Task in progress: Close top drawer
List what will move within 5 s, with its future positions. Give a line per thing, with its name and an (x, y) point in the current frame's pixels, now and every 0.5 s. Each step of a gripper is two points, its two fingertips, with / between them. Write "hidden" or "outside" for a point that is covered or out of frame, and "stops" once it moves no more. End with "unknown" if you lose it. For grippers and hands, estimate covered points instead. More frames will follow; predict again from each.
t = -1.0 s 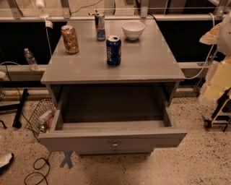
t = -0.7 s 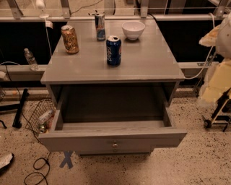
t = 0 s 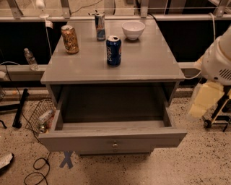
robot gripper with yellow fingers: (192, 118)/(194, 65) (189, 123)/(195, 75) (185, 128)/(198, 86) (177, 141)/(198, 104) (170, 148)/(198, 116) (160, 149)/(196, 126) (154, 150)/(193, 132) (150, 152)/(191, 137) (147, 154)/(190, 142) (145, 155)/(188, 145) (150, 155)/(181, 149)

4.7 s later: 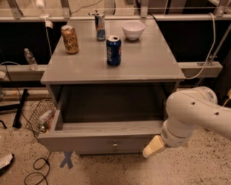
grey top drawer: (113, 118) (113, 118) (113, 118) (113, 117) (113, 114) (113, 111) (113, 107) (113, 106) (113, 106) (113, 101) (113, 99)
robot gripper with yellow fingers: (145, 155)/(187, 146) (152, 155)/(178, 150) (158, 153)/(170, 151) (159, 149)/(163, 148) (156, 143)/(160, 143) (152, 138)/(156, 137) (148, 131)/(152, 130) (145, 125)/(149, 124) (144, 123)/(148, 122) (143, 114)/(147, 114) (143, 109)/(146, 109)

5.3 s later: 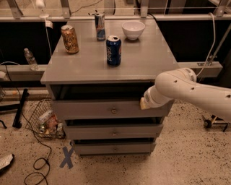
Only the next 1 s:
robot gripper with yellow fingers: (142, 109)/(146, 108) (145, 110)/(149, 109) (154, 115)/(158, 114)

